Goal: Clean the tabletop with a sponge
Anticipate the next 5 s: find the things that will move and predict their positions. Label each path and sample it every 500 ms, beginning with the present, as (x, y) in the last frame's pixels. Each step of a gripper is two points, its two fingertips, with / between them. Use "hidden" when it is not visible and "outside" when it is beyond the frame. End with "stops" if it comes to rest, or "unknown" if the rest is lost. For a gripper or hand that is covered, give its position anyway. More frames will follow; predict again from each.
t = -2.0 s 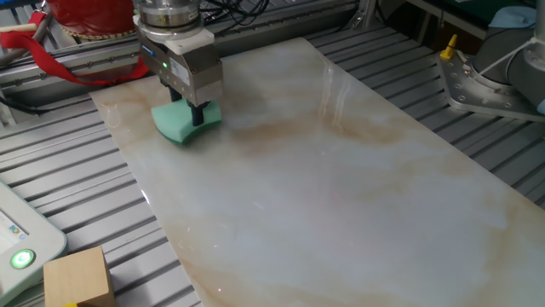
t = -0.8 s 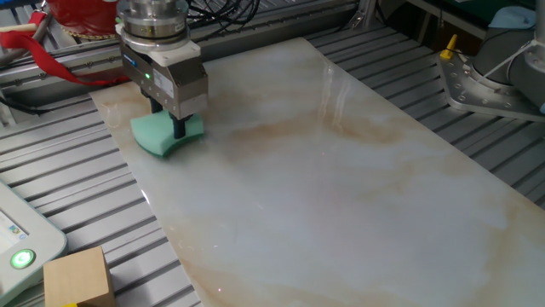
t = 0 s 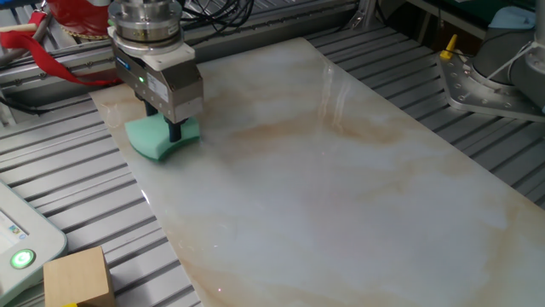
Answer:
green sponge: (162, 135) (160, 137) (160, 145) (159, 152) (159, 158) (160, 161) (162, 164) (163, 168) (163, 170) stops
gripper: (166, 128)/(164, 126) (165, 130)/(163, 127) (165, 133)/(162, 131) (164, 144)/(161, 142) (164, 151)/(162, 148) (165, 154)/(163, 151) (167, 158)/(165, 155) (168, 159)/(165, 156) (169, 161)/(166, 158) (168, 164)/(165, 162) (169, 167)/(166, 165)

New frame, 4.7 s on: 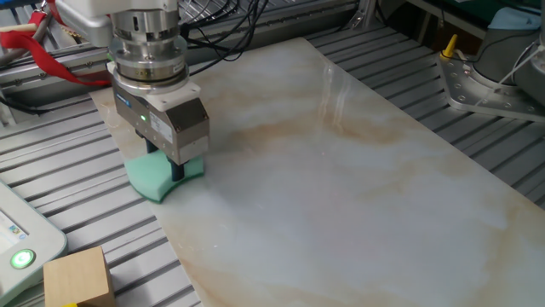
green sponge: (163, 173) (164, 174) (164, 174) (164, 173) (166, 172) (165, 171) (163, 173) (162, 174) (160, 175) (163, 178) (167, 184)
gripper: (168, 166)/(166, 163) (169, 169)/(166, 166) (169, 168)/(166, 166) (170, 164)/(167, 162) (171, 164)/(169, 162) (170, 162)/(167, 159) (168, 160)/(165, 158) (167, 169)/(164, 167) (165, 168)/(163, 166) (168, 172)/(165, 169) (172, 177)/(169, 175)

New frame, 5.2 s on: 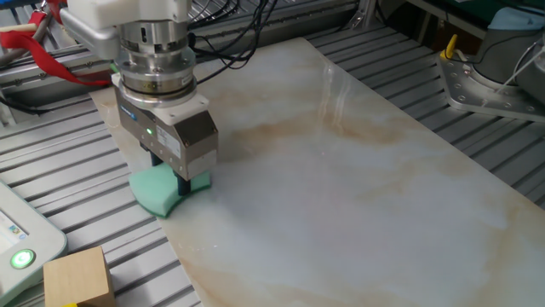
green sponge: (169, 187) (172, 194) (174, 198) (175, 202) (177, 207) (181, 212) (185, 217) (189, 221) (192, 225) (195, 229) (199, 234)
gripper: (174, 180)/(171, 177) (178, 188)/(175, 185) (180, 192)/(177, 189) (182, 196)/(179, 193) (185, 202)/(183, 199) (190, 208)/(187, 206) (194, 213)/(191, 210) (197, 216)/(194, 213) (200, 221)/(197, 218) (203, 225)/(200, 222) (208, 230)/(205, 227)

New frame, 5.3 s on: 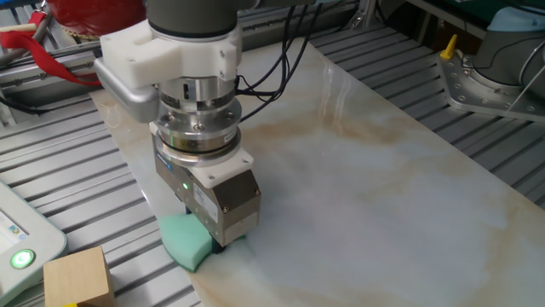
gripper: (210, 233)/(207, 229) (215, 238)/(212, 234) (217, 240)/(214, 237) (213, 232)/(210, 229) (211, 230)/(208, 226) (211, 230)/(209, 227) (220, 227)/(217, 224) (220, 225)/(216, 222) (205, 230)/(201, 227) (201, 240)/(197, 237) (200, 241)/(197, 238)

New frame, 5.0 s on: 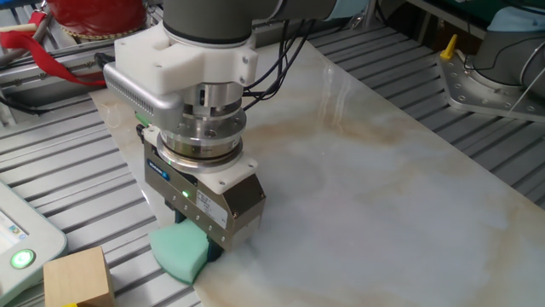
green sponge: (193, 245) (194, 245) (198, 248) (201, 252) (208, 258) (214, 263) (226, 280) (235, 289) (243, 297) (256, 305) (274, 305)
gripper: (200, 241)/(197, 237) (202, 241)/(198, 237) (206, 245)/(203, 242) (209, 248)/(206, 245) (216, 254)/(212, 251) (223, 261)/(219, 257) (234, 272)/(230, 269) (243, 283)/(239, 279) (255, 295)/(252, 291) outside/(264, 303) outside

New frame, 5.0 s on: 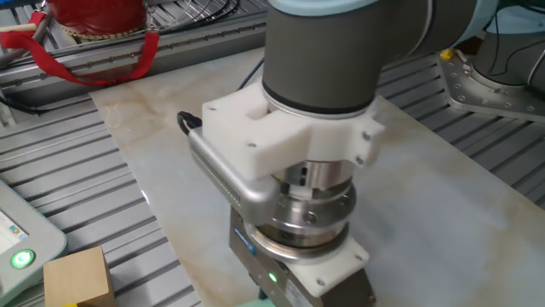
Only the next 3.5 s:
green sponge: (274, 305) (291, 305) (273, 281) (243, 245) (211, 211) (187, 188) (171, 178) (164, 180)
gripper: outside outside (294, 280)/(289, 275) (260, 240)/(255, 236) (226, 207)/(221, 203) (199, 181)/(194, 178) (180, 173)/(176, 170) (174, 175)/(170, 172)

